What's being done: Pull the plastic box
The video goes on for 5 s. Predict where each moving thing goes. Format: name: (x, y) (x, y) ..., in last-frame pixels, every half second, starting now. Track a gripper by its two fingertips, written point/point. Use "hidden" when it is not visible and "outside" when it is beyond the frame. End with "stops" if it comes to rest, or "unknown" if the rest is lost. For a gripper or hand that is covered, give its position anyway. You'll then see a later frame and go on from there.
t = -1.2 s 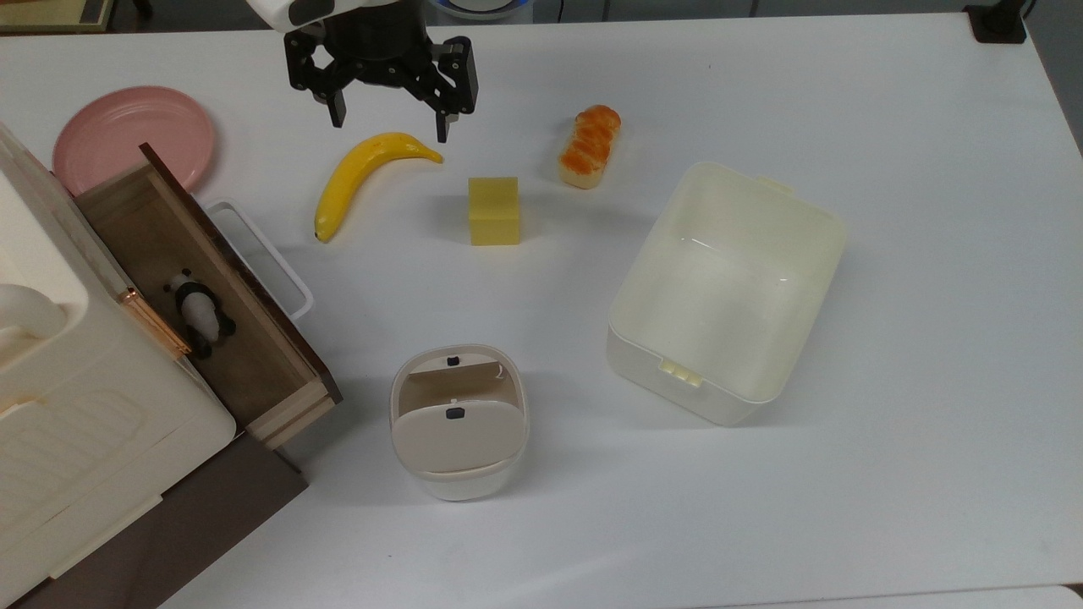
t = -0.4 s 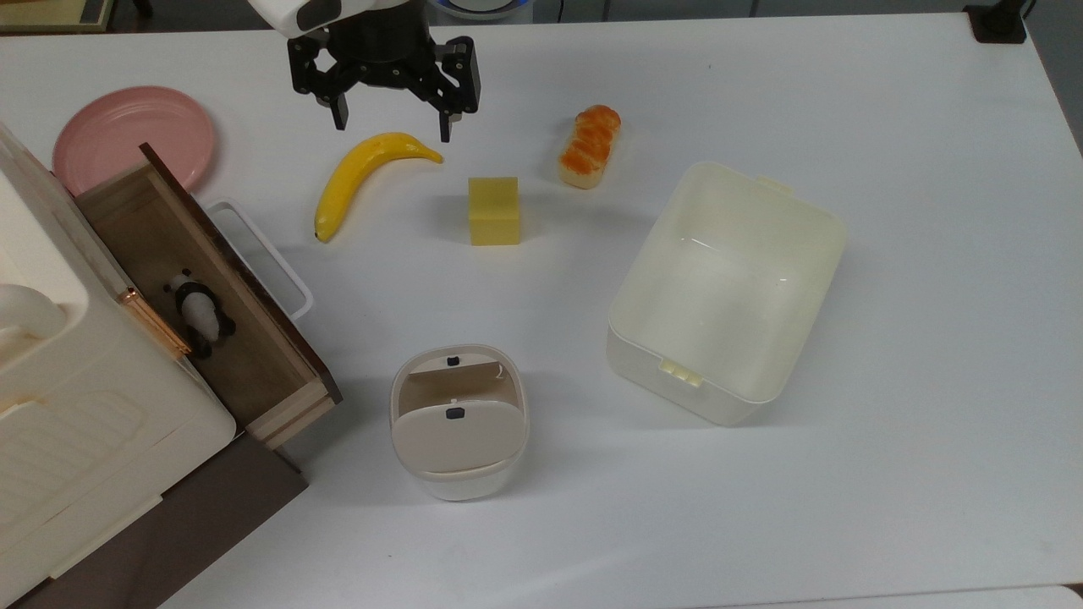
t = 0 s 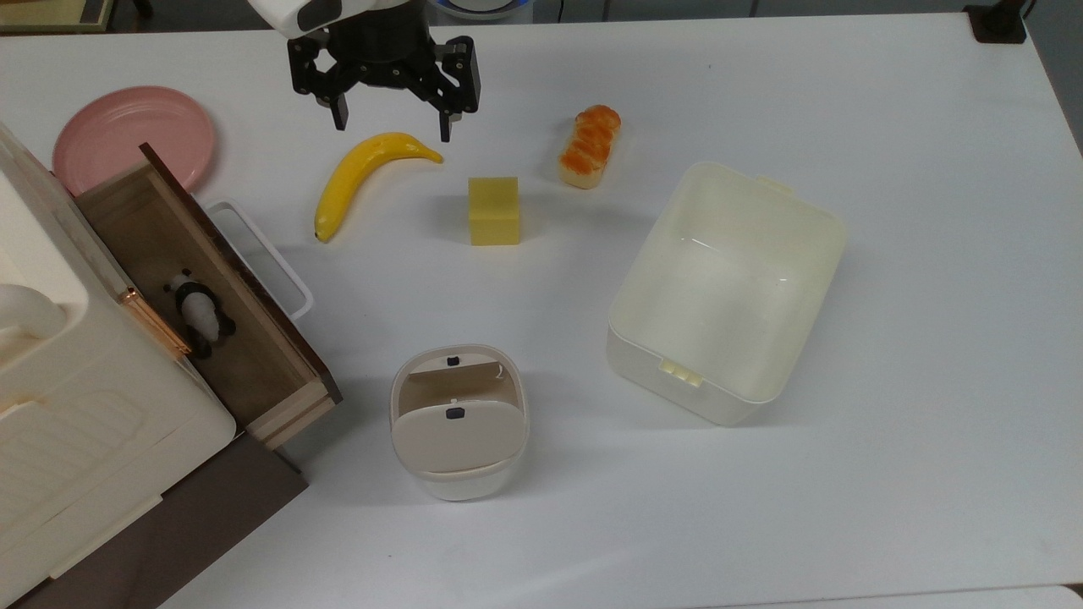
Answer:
gripper: (347, 125)/(441, 135) (347, 125)/(441, 135) (347, 125)/(441, 135) (348, 125)/(442, 136) (379, 126)/(473, 134) (468, 135)/(559, 142) (494, 153)/(581, 147) (572, 213)/(637, 174) (624, 257)/(666, 204) (674, 291)/(703, 236) (648, 299)/(676, 244)

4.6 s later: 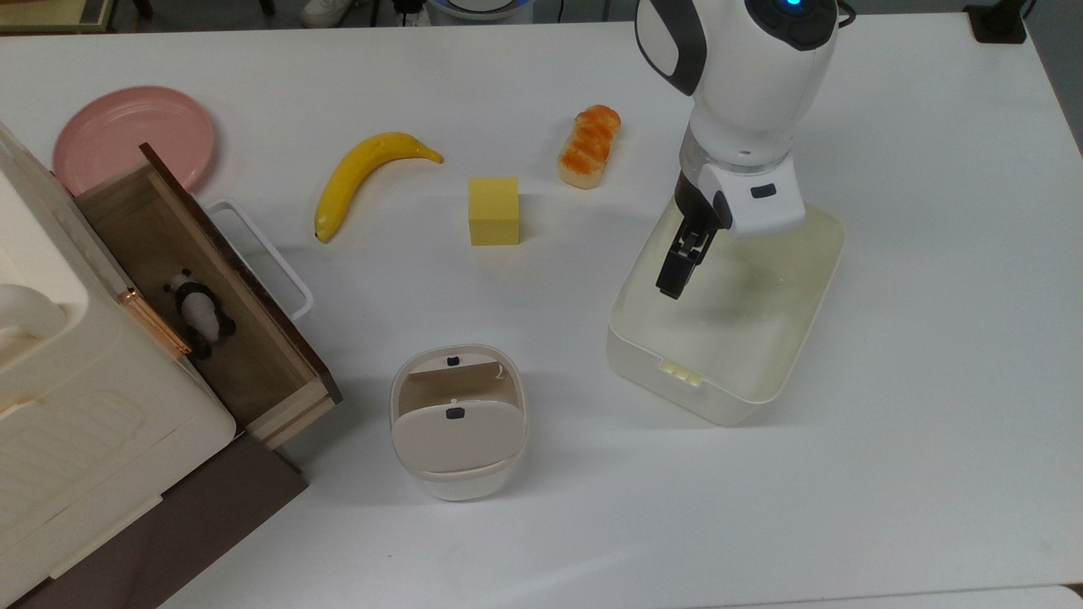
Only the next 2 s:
translucent plastic box: (726, 293) (718, 290) (679, 279) stops
gripper: (673, 293)/(702, 239) (631, 299)/(660, 243) (586, 284)/(619, 227) (574, 236)/(614, 180) (421, 131)/(510, 111)

